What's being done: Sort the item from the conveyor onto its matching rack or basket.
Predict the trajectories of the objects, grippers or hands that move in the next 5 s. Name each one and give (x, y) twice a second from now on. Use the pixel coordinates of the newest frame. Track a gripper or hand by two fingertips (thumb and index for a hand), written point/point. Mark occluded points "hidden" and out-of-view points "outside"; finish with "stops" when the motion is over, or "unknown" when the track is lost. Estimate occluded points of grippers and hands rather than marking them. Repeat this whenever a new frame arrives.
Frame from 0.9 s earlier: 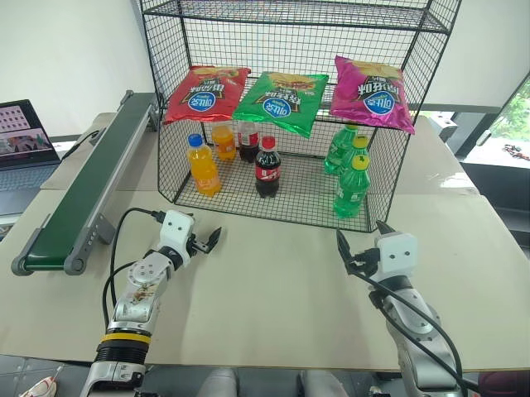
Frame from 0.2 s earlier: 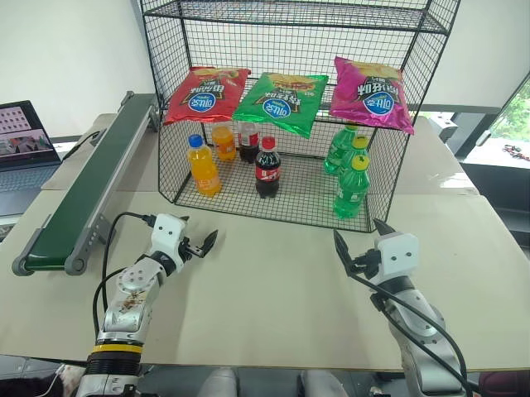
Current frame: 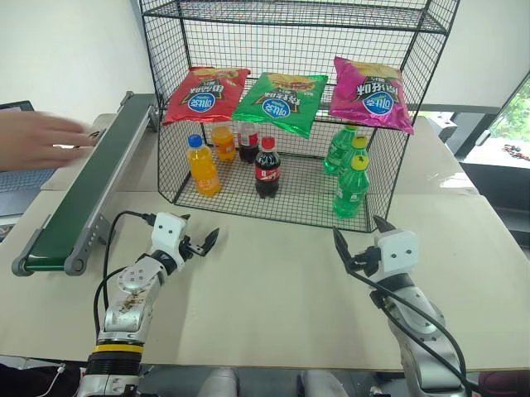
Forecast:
orange soda bottle with blue cap: (203, 167) (193, 170) (102, 78) (111, 90) (105, 105) (90, 124) (71, 147) (53, 171) (41, 193) (36, 210) (158, 182)
left gripper: (190, 215)/(219, 228) (190, 208)/(220, 222) (188, 208)/(218, 222) (182, 208)/(212, 221) (111, 194)/(153, 200) (47, 197)/(95, 195) (25, 202)/(71, 195) (2, 207)/(47, 196) (4, 197)/(48, 188) (10, 191)/(51, 184) (141, 163)/(179, 166)
right gripper: (334, 227)/(373, 216) (333, 225)/(373, 213) (331, 225)/(370, 214) (329, 226)/(369, 215) (295, 221)/(324, 193) (250, 221)/(265, 174) (232, 217)/(243, 164) (214, 212)/(221, 153) (217, 212)/(226, 154) (220, 212)/(231, 156) (255, 195)/(284, 159)
human hand: (86, 153)/(98, 141) (197, 178)/(194, 156) (99, 72)/(108, 60) (108, 75)/(122, 67) outside outside outside outside outside outside (3, 199)/(20, 190)

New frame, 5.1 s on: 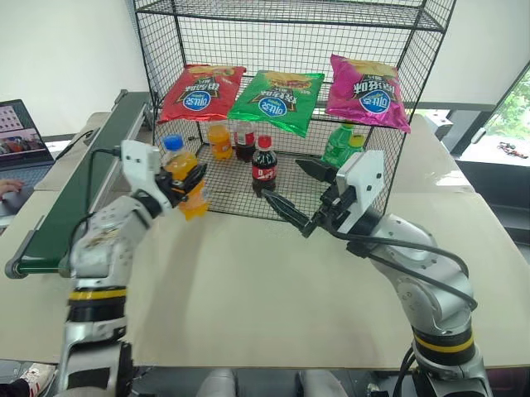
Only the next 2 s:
orange soda bottle with blue cap: (185, 178) (213, 167) (209, 175) stops
left gripper: (169, 159)/(206, 164) (198, 151)/(229, 156) (191, 156)/(220, 161) (187, 161)/(224, 165) (188, 169)/(226, 173)
right gripper: (262, 191)/(295, 160) (272, 201)/(306, 175) (275, 200)/(311, 175) (274, 195)/(311, 170) (271, 192)/(308, 169)

